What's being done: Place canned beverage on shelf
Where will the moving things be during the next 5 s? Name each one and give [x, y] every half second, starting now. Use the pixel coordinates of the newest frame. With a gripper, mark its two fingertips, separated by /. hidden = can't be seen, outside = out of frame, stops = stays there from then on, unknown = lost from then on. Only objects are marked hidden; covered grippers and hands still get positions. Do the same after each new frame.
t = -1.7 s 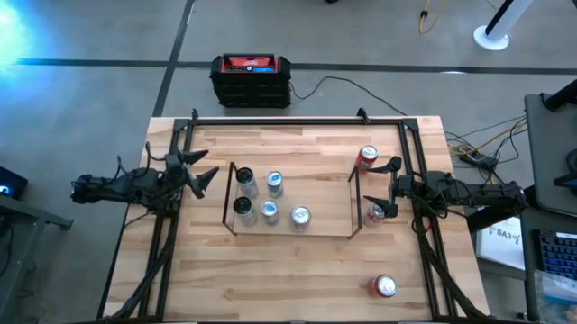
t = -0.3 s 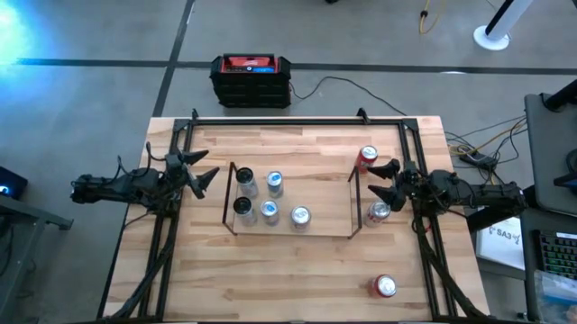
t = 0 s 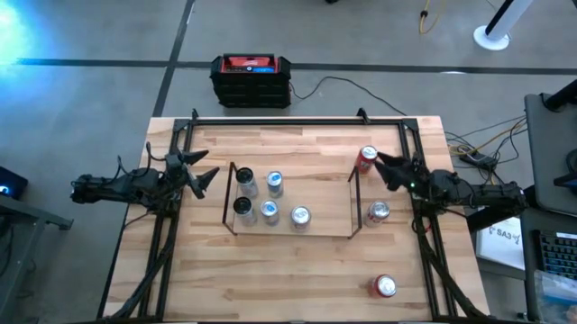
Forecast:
robot's right gripper: [371, 161]/[377, 154] [375, 150]/[387, 146] [368, 161]/[388, 158] [369, 168]/[390, 165] [372, 188]/[395, 187] [372, 202]/[395, 200] [367, 211]/[391, 208] [364, 211]/[387, 208] stops

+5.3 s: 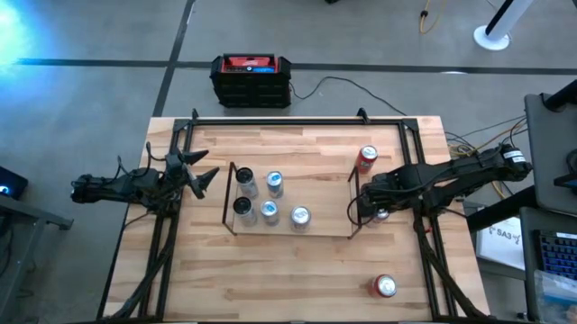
silver soda can: [377, 213] [379, 214] [379, 214] [379, 214] [379, 215] [379, 214] [379, 214] [380, 214] [380, 214] [386, 210] [387, 193]
robot's right gripper: [369, 213]/[385, 210] [375, 214]/[389, 206] [377, 219]/[386, 206] [375, 220]/[385, 205] [370, 217]/[388, 208] [368, 213]/[389, 214] [369, 212]/[391, 215] [370, 211]/[392, 214] [371, 213]/[388, 215] [378, 206]/[395, 209] [381, 194]/[399, 197]

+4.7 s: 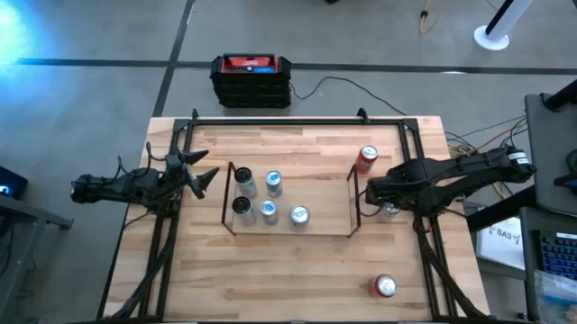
silver soda can: [390, 208] [385, 183] [380, 157] [370, 152] [356, 149] [341, 145] [324, 158] [321, 172] [319, 178] [317, 184] [316, 189]
robot's right gripper: [380, 204]/[397, 207] [383, 181]/[400, 185] [374, 149]/[392, 153] [361, 147]/[379, 149] [359, 140]/[376, 142] [334, 139]/[351, 139] [317, 154]/[334, 153] [314, 169]/[331, 165] [313, 179]/[330, 172] [307, 184]/[322, 176] [309, 189]/[323, 180]

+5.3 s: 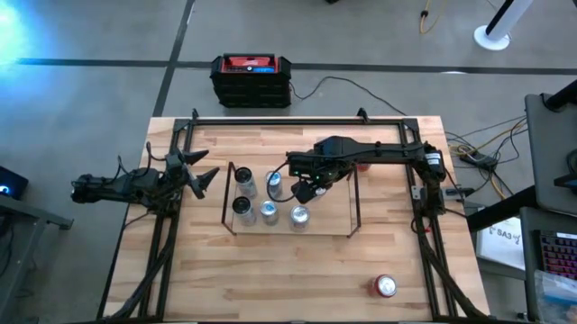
silver soda can: [317, 191] [317, 193] [318, 196] [319, 197] [319, 196] [317, 197] [310, 195] [307, 191] stops
robot's right gripper: [310, 190]/[324, 181] [310, 194]/[325, 185] [309, 196]/[326, 185] [309, 196]/[331, 190] [307, 196]/[329, 194] [308, 197]/[326, 195] [298, 194]/[316, 193] [297, 190]/[314, 186] [294, 192]/[311, 187] stops

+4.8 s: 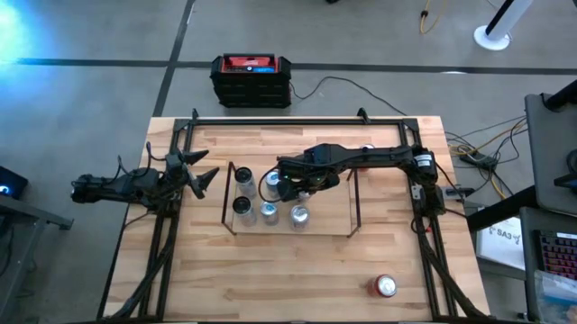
robot's right gripper: [294, 193]/[310, 188] [293, 193]/[312, 188] [293, 196]/[312, 190] [298, 199]/[317, 193] [312, 202]/[332, 195] [333, 189]/[353, 183] [360, 168]/[381, 168] [357, 149]/[376, 150] stops

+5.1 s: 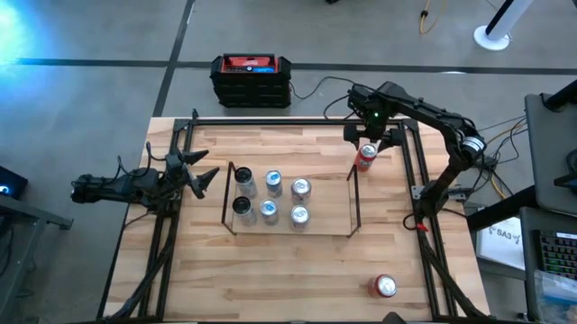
red soda can: [365, 157] [365, 157] [366, 158] [365, 157] [362, 155] [355, 147] [348, 151] [341, 156] [335, 161] [334, 171] [332, 181]
robot's right gripper: [357, 148]/[376, 150] [357, 153]/[376, 154] [357, 158]/[375, 160] [355, 156]/[373, 157] [354, 155]/[370, 156] [345, 144]/[360, 145] [338, 145]/[354, 144] [331, 150]/[347, 148] [326, 163]/[342, 160] [326, 180]/[343, 176] [324, 187]/[341, 184]

